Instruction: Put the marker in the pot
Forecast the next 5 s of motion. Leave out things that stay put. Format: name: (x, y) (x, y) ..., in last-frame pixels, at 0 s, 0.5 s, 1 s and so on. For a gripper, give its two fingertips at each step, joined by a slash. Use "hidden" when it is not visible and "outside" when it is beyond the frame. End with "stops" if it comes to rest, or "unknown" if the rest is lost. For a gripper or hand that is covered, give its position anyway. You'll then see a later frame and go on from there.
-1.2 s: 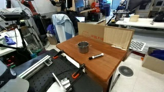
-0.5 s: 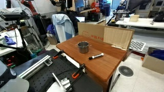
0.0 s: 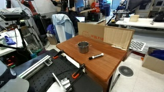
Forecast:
black and white marker: (96, 56) (96, 56) (96, 56) (96, 56) (96, 56) (96, 56) (96, 56) (96, 56) (96, 55) (97, 49) (99, 38)
gripper: (70, 14)/(65, 11) (82, 20)/(76, 17) (93, 28)/(86, 24) (102, 39)/(94, 33) (103, 51)/(97, 44) (103, 59)/(97, 51) (102, 60)/(96, 53) (102, 61)/(97, 55) (101, 56)/(99, 54) (101, 49)/(100, 48) (103, 36)/(102, 35)

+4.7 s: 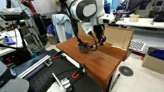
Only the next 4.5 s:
black and white marker: (97, 45) (99, 35) (94, 34) (88, 38) (87, 41) (89, 38) (88, 40) (87, 43) (86, 44) (86, 44)
gripper: (102, 45)/(101, 44) (104, 33)/(102, 32) (98, 33)/(97, 32) (91, 36)/(90, 35) (91, 39)/(90, 38) (94, 36)/(93, 35) (92, 37)/(91, 36) (92, 42)/(90, 40) (92, 43)/(88, 39) (92, 40)/(88, 35)

